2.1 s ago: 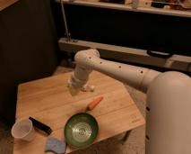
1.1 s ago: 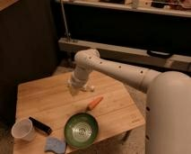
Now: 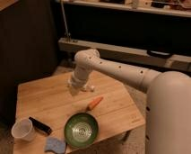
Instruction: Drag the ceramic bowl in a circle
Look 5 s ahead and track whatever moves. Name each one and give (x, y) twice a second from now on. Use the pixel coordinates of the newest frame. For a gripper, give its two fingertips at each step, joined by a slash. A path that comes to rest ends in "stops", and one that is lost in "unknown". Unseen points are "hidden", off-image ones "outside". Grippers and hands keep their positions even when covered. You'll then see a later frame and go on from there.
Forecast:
green ceramic bowl: (81, 131) (81, 131) (81, 131) (81, 131) (81, 131) (81, 131) (81, 131) (81, 131) (80, 130) (74, 126) (69, 120)
robot's right gripper: (73, 94)/(72, 95) (79, 96)/(78, 97) (99, 105)/(90, 109) (107, 109)/(94, 115) (106, 110)/(93, 116) (104, 117)/(91, 123) (100, 117)/(90, 121) (97, 120)/(88, 124) (91, 121)/(90, 122) (81, 114)/(80, 115) (80, 107)/(79, 108)

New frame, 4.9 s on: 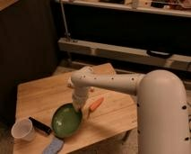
green ceramic bowl: (67, 121) (79, 115) (89, 113) (92, 125) (78, 129) (64, 125) (63, 113) (77, 109) (89, 119) (84, 129) (73, 124)
orange carrot: (96, 105) hidden hidden hidden (104, 106) (104, 106) (104, 106) (104, 106) hidden hidden hidden
blue sponge: (53, 148) (53, 148) (53, 148) (53, 148) (52, 148) (50, 149) (49, 150) (49, 150) (49, 150) (47, 150) (44, 151)
black stapler: (41, 126) (41, 126) (41, 126) (41, 126) (41, 126) (37, 125) (36, 125) (36, 125) (36, 125) (35, 124) (33, 123)
robot's right gripper: (78, 109)/(77, 109) (91, 102)/(90, 103) (105, 106)/(104, 107) (104, 120)/(103, 121) (88, 120)/(87, 121) (72, 112)/(71, 113) (76, 102)/(75, 103) (92, 102)/(91, 102) (106, 112)/(105, 112) (96, 129)/(95, 130) (74, 128)/(72, 129)

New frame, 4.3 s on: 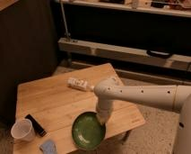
green ceramic bowl: (89, 131) (78, 126) (66, 121) (60, 115) (75, 109) (88, 117) (81, 133) (64, 138) (61, 123) (65, 110) (84, 109)
blue sponge: (49, 150) (45, 150) (42, 151) (39, 152) (39, 152) (39, 152) (39, 152) (38, 152) (37, 152) stops
black stapler: (36, 125) (34, 123) (32, 121) (30, 120) stops
robot's right gripper: (103, 122)/(102, 123) (81, 131)/(80, 132) (66, 119)/(65, 120) (72, 104)/(71, 105) (89, 102)/(88, 103) (102, 108)/(101, 109) (95, 123)/(94, 124) (74, 126)/(73, 127) (67, 113)/(66, 114) (78, 102)/(77, 102) (96, 102)/(95, 103)

